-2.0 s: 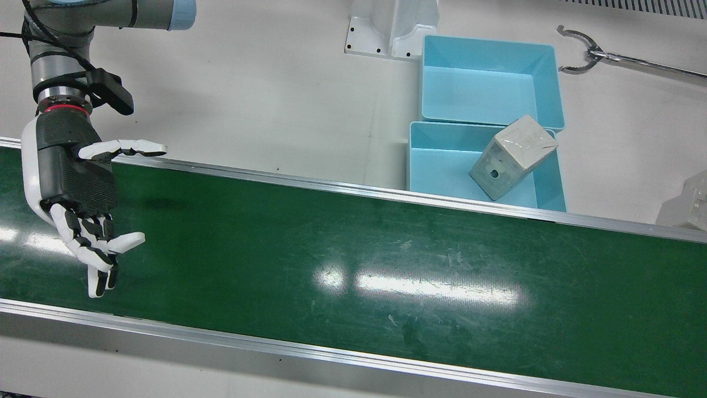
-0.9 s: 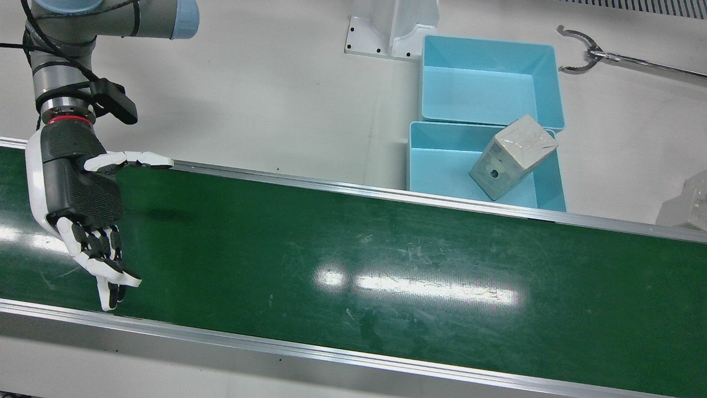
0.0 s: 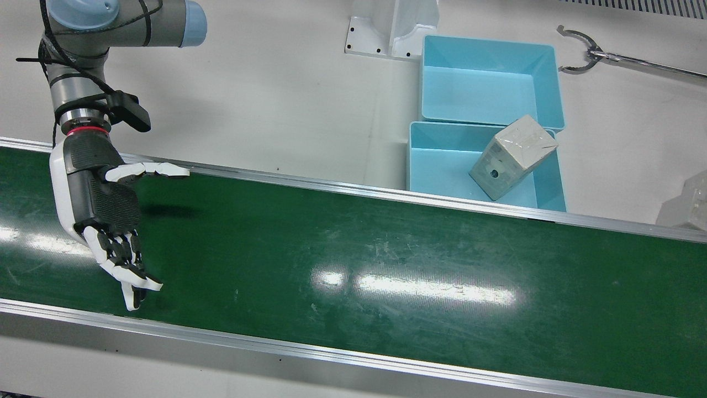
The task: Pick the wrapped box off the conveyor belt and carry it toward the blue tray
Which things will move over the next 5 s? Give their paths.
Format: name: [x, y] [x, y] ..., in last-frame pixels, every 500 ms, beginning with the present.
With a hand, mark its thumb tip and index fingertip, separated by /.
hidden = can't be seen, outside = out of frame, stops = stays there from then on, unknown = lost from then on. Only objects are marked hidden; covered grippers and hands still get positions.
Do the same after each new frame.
large plastic-wrapped white box: hidden hidden hidden hidden hidden [688, 302] [679, 297] [670, 293] [660, 288] [650, 284] [633, 281]
five-fingered robot hand: [189, 172]/[161, 286] [156, 155]/[118, 280] [143, 143]/[115, 257] [133, 142]/[105, 251] [123, 143]/[90, 252] [124, 145]/[91, 252] [142, 150]/[114, 250] [147, 156]/[117, 243] [148, 163]/[116, 235] [150, 170]/[115, 226] [210, 172]/[180, 244]

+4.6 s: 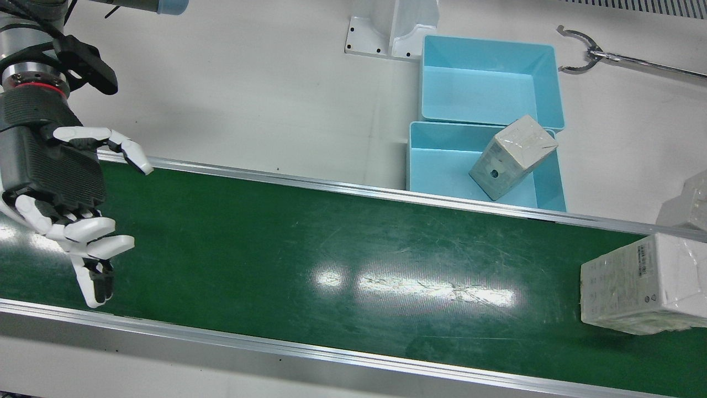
large plastic-wrapped white box: [648, 283] [630, 280] [611, 277] [589, 275] [566, 272] [543, 269] [520, 265] [497, 262] [474, 258] [450, 254] [426, 251]
five-fingered robot hand: [150, 171]/[115, 224] [224, 172]/[196, 249] [298, 173]/[277, 274] [327, 172]/[308, 282] [325, 169]/[307, 278] [323, 166]/[306, 274] [321, 166]/[302, 273] [318, 168]/[296, 274] [316, 170]/[292, 275] [318, 176]/[295, 273] [319, 182]/[298, 272]

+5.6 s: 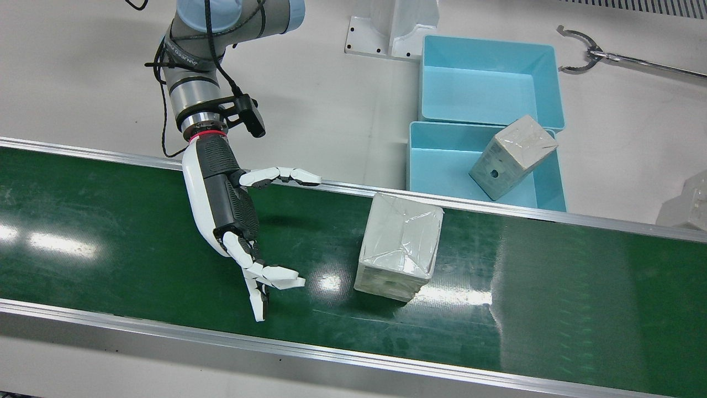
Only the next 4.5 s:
large plastic-wrapped white box: [399, 247] [374, 243] [349, 240] [325, 237] [339, 237] [367, 208] [405, 159] [443, 110] [464, 104] [474, 127]
five-fingered robot hand: [320, 180]/[298, 274] [323, 182]/[305, 276] [325, 184]/[312, 277] [327, 186]/[319, 279] [334, 190]/[344, 270] [358, 165]/[376, 232] [392, 122]/[415, 176] [427, 79]/[453, 119] [462, 58]/[489, 111] [497, 51]/[523, 136]

